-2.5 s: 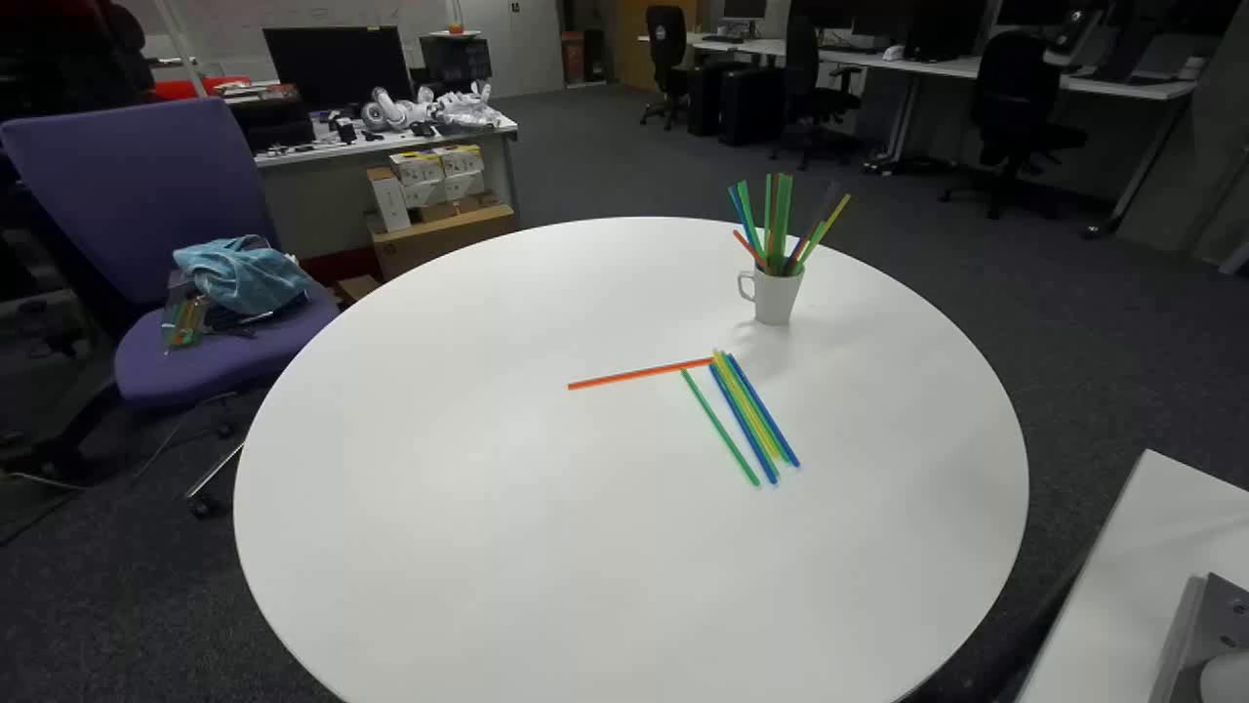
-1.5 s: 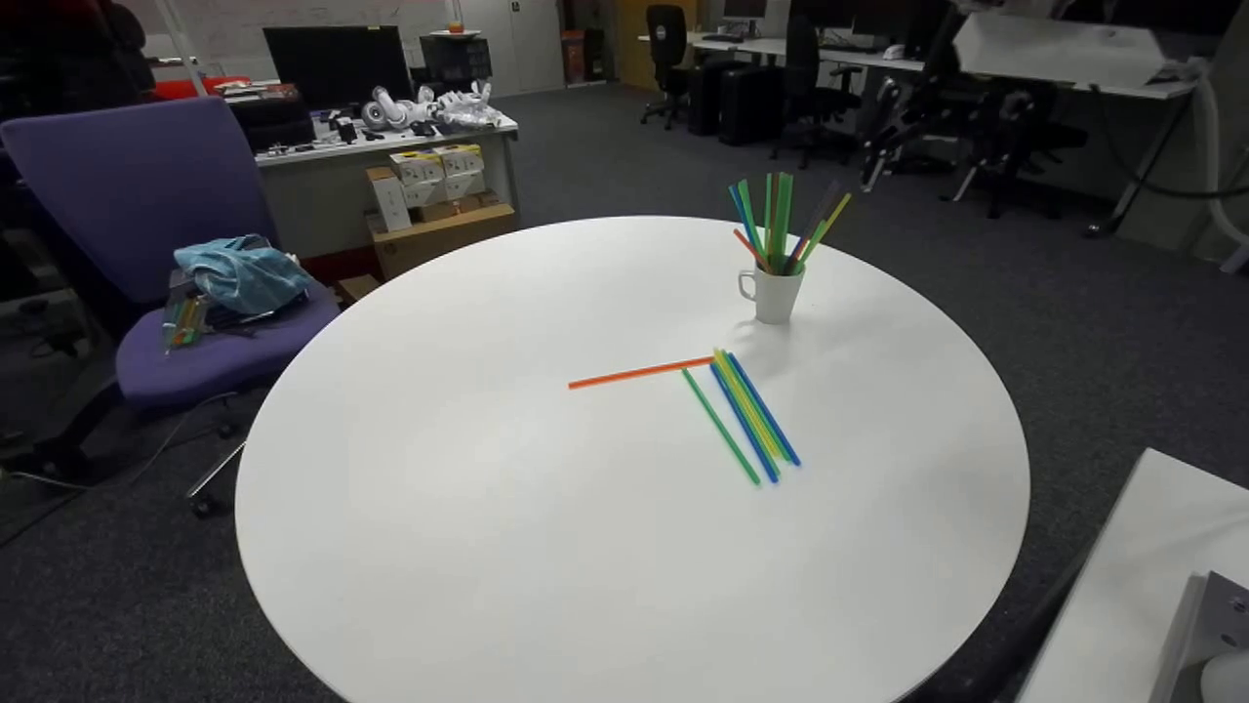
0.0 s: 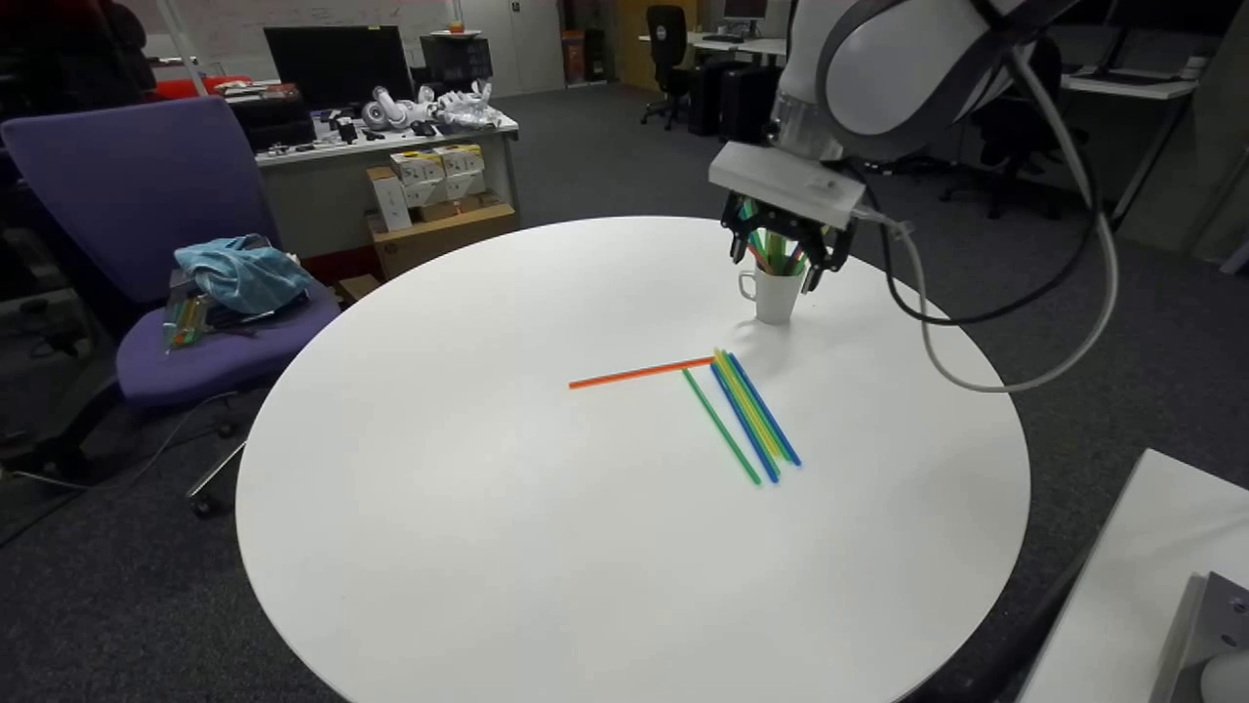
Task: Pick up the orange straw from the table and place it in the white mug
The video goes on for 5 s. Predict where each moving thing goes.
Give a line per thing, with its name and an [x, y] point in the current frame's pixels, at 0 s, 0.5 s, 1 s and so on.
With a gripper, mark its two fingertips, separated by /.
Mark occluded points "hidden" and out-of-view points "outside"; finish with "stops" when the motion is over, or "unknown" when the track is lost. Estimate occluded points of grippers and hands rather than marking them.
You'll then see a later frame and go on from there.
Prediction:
orange straw: [642, 373] [642, 373] [642, 373] [642, 373] [642, 373] [642, 373] [645, 363] [652, 337] [661, 255] [677, 150] [698, 108]
gripper: [805, 288]/[741, 261] [731, 331]/[691, 299] [695, 353]/[659, 323] [696, 359]/[660, 329] [658, 387]/[626, 356] [641, 395]/[614, 365] [625, 377]/[613, 361] [626, 358]/[626, 357] [648, 263]/[648, 263] [662, 151]/[662, 150] [694, 88]/[693, 88]

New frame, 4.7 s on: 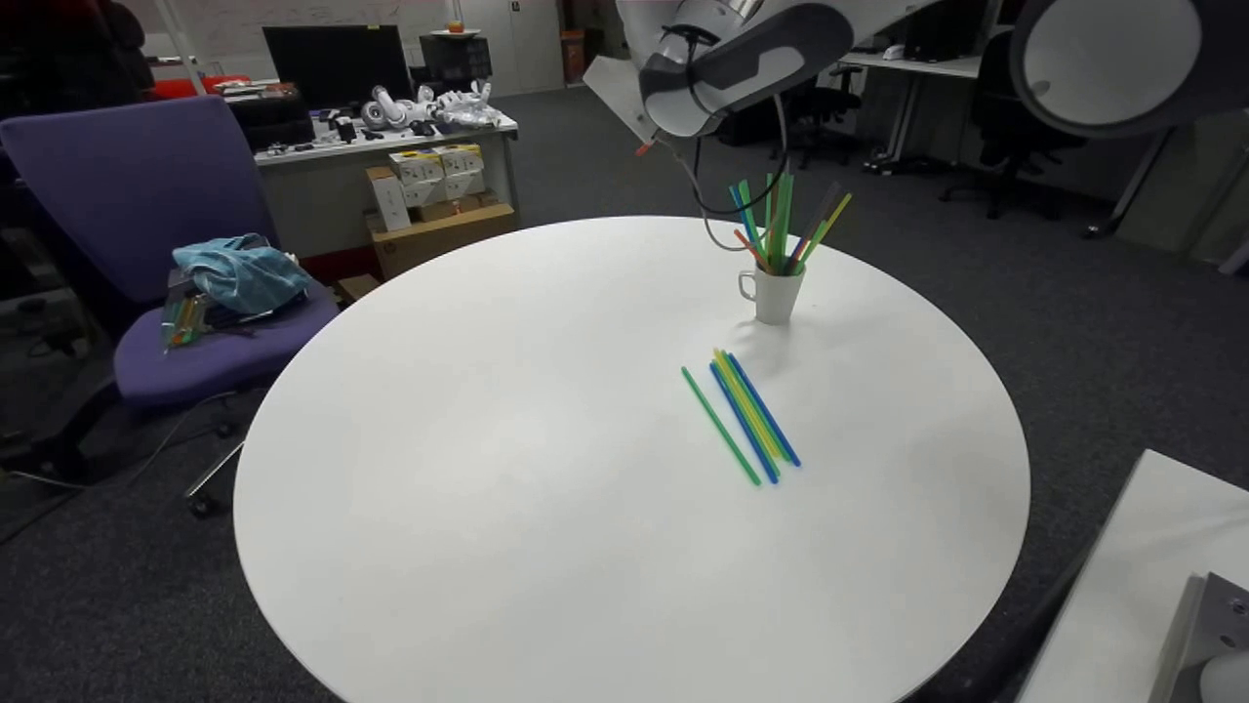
orange straw: [683, 115] [705, 104] hidden hidden hidden hidden [781, 180] [776, 208] [773, 228] [773, 237] [773, 246]
gripper: [675, 119]/[674, 119] [703, 86]/[703, 86] [728, 62]/[728, 62] [736, 126]/[735, 126] [782, 123]/[782, 123] [778, 145]/[777, 145] [778, 151]/[777, 151] [780, 155]/[774, 156] [797, 162]/[760, 166] [806, 172]/[752, 168] [813, 138]/[756, 122]

